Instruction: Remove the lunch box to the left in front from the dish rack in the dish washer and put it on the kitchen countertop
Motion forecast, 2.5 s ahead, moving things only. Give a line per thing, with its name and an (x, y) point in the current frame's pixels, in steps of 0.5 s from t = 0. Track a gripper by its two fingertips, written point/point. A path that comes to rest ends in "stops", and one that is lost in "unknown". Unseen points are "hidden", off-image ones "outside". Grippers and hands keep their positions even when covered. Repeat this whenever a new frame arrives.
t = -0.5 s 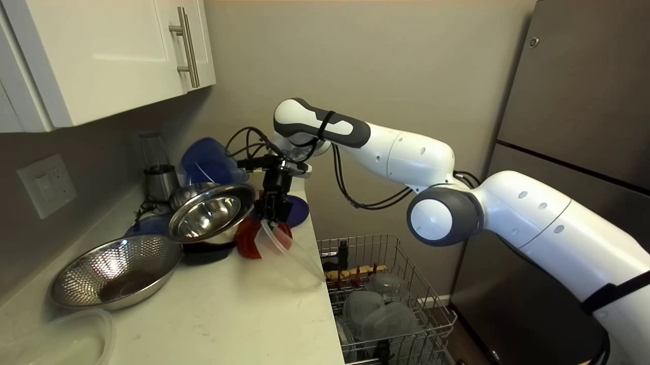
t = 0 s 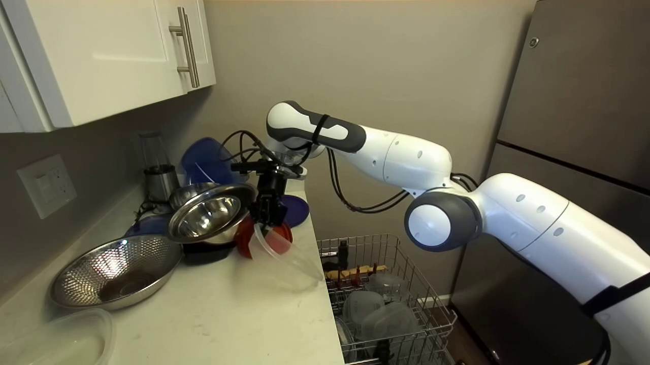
clear plastic lunch box: (284, 259) (284, 261) (282, 274) stops
gripper: (262, 239)/(261, 239) (260, 243)/(255, 242) (265, 245)/(248, 242) (273, 240)/(249, 236) (278, 215)/(253, 211) (284, 199)/(260, 194)

